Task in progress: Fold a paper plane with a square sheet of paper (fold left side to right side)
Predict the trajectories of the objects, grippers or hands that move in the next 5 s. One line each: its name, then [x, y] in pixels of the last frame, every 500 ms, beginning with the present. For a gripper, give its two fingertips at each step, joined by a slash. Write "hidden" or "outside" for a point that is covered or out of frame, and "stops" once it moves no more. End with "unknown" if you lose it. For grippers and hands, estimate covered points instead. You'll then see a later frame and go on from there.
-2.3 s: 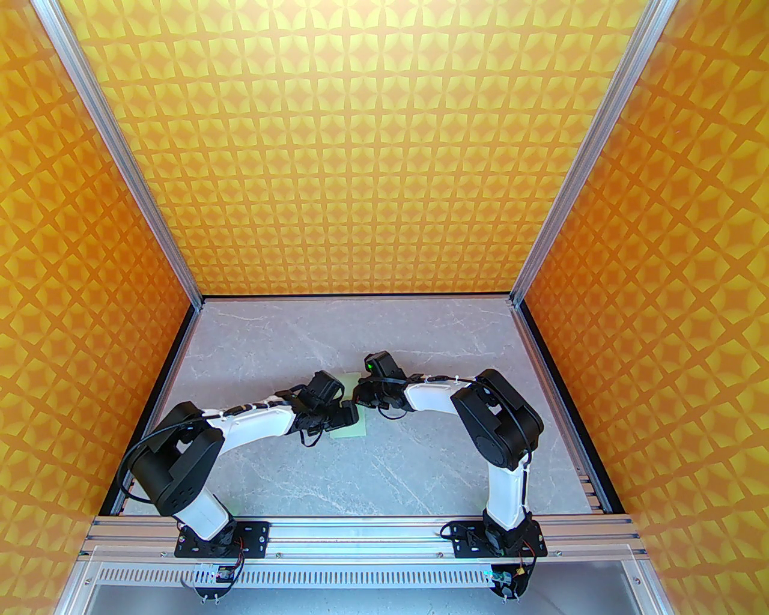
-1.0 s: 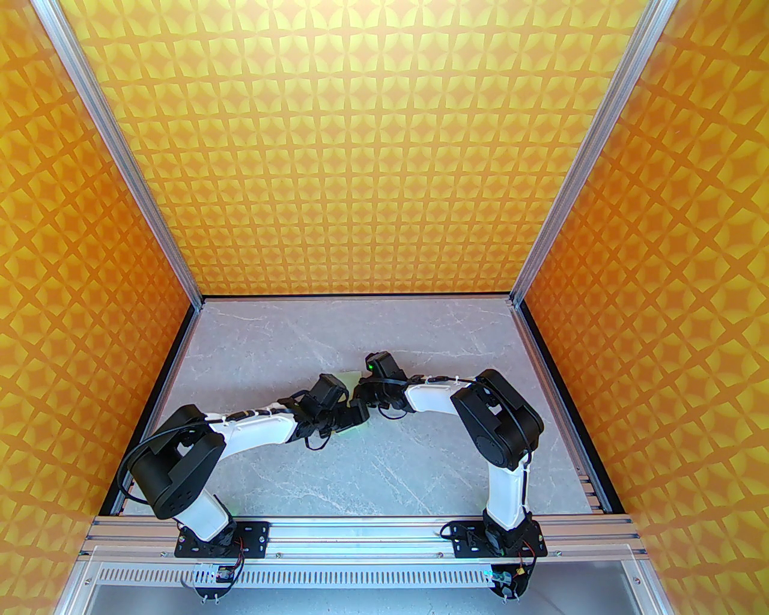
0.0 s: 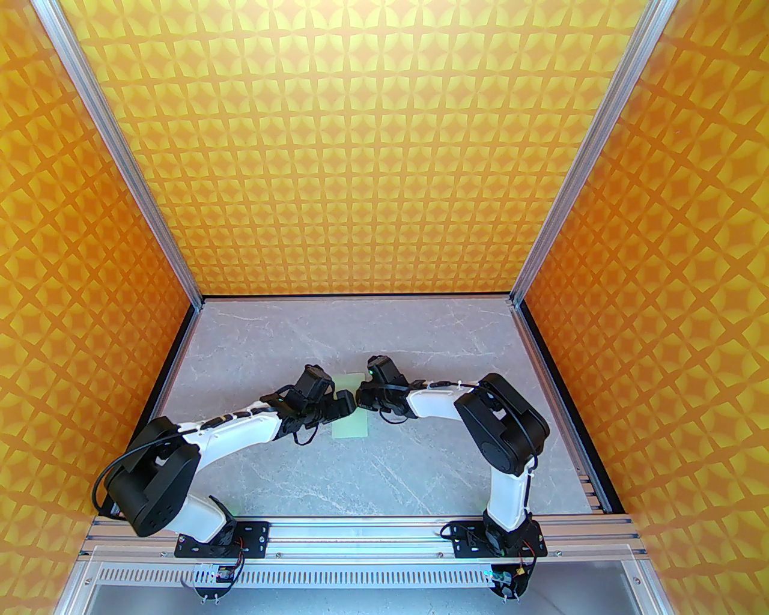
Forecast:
left gripper: [354, 407]/[352, 400] [354, 410]/[353, 404] [358, 408]/[355, 401] [361, 410]/[358, 403] [362, 420]/[360, 412] [366, 430]/[364, 421] [370, 429]/[368, 420] [373, 422]/[370, 412] [374, 418]/[371, 408] stops
right gripper: [356, 402]/[357, 396] [362, 413]/[363, 407] [367, 428]/[368, 422] [367, 435]/[368, 429] stops

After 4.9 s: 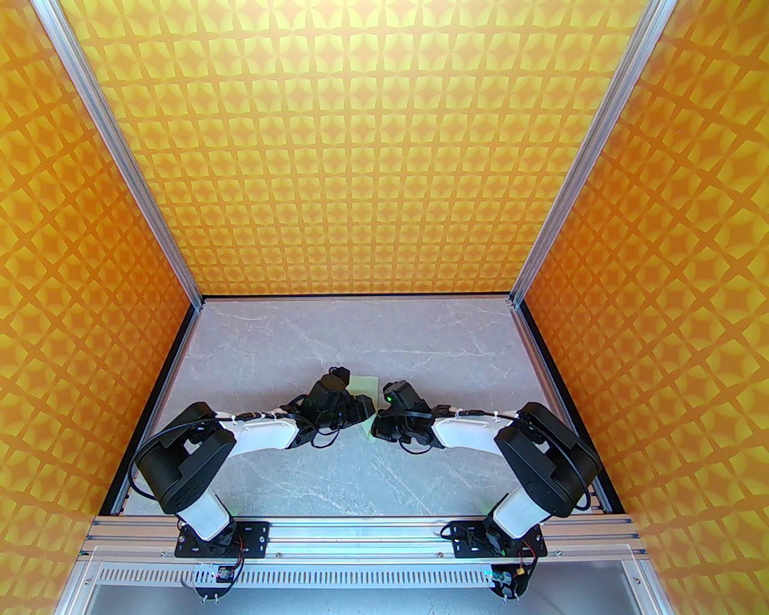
left gripper: [374, 413]/[371, 405] [374, 413]/[371, 405] [374, 413]/[371, 405] [374, 413]/[371, 405] [374, 413]/[371, 405] [374, 413]/[371, 405] [373, 412]/[370, 404] [369, 409]/[366, 401] [368, 420]/[366, 412] [368, 428]/[366, 419] [370, 430]/[368, 421]
right gripper: [371, 434]/[373, 428] [373, 429]/[376, 422] [375, 425]/[379, 416] [377, 420]/[382, 411] [376, 420]/[381, 410] [376, 419]/[380, 409] [374, 417]/[379, 407] stops

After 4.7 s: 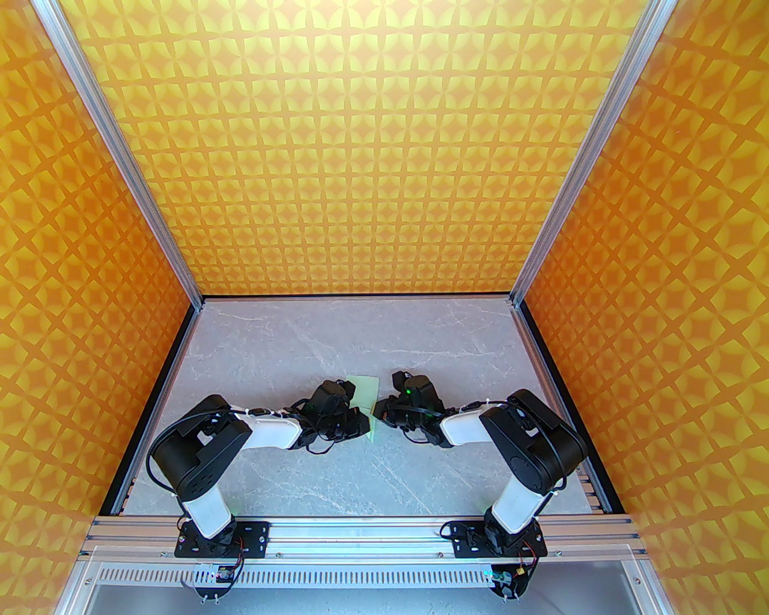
left gripper: [369, 429]/[368, 420] [370, 430]/[369, 422] [371, 431]/[370, 423] [373, 433]/[371, 424] [374, 434]/[373, 425] [375, 435]/[374, 426] [376, 435]/[375, 426] [377, 433]/[376, 424] [374, 423]/[373, 414] [371, 415]/[369, 408] [367, 408]/[366, 401]

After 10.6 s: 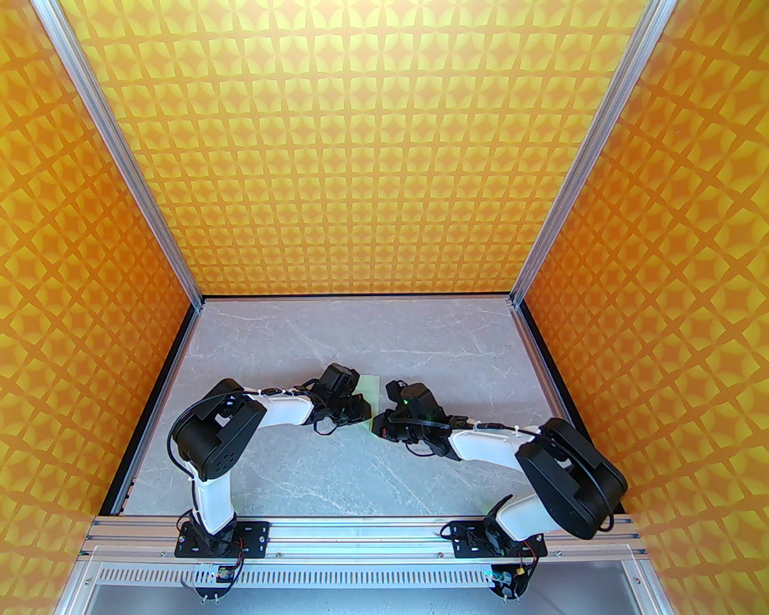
left gripper: [371, 416]/[370, 410] [371, 416]/[370, 410] [372, 415]/[370, 409] [372, 414]/[371, 408] [371, 415]/[370, 409] [371, 418]/[370, 412] [367, 413]/[366, 407] [361, 403]/[359, 397] [351, 392]/[350, 386] [348, 382]/[347, 376] [356, 389]/[354, 383]

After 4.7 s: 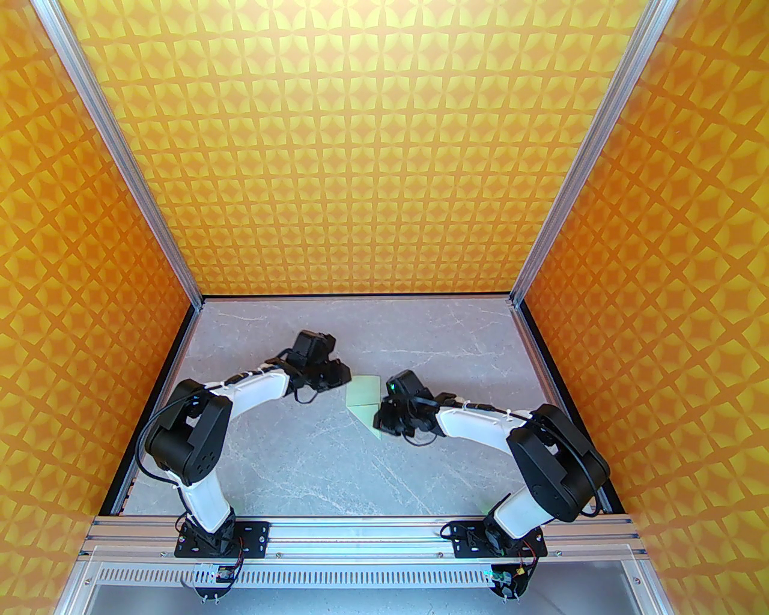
left gripper: [351, 380]/[350, 374] [360, 397]/[359, 391] [364, 403]/[363, 397] [364, 404]/[363, 398] [364, 403]/[362, 397] [357, 400]/[356, 394] [358, 399]/[357, 393] [359, 398]/[358, 392] [363, 401]/[362, 395] [364, 404]/[362, 398] [357, 399]/[356, 393]
right gripper: [373, 426]/[374, 419] [373, 416]/[374, 408] [371, 409]/[372, 403] stops

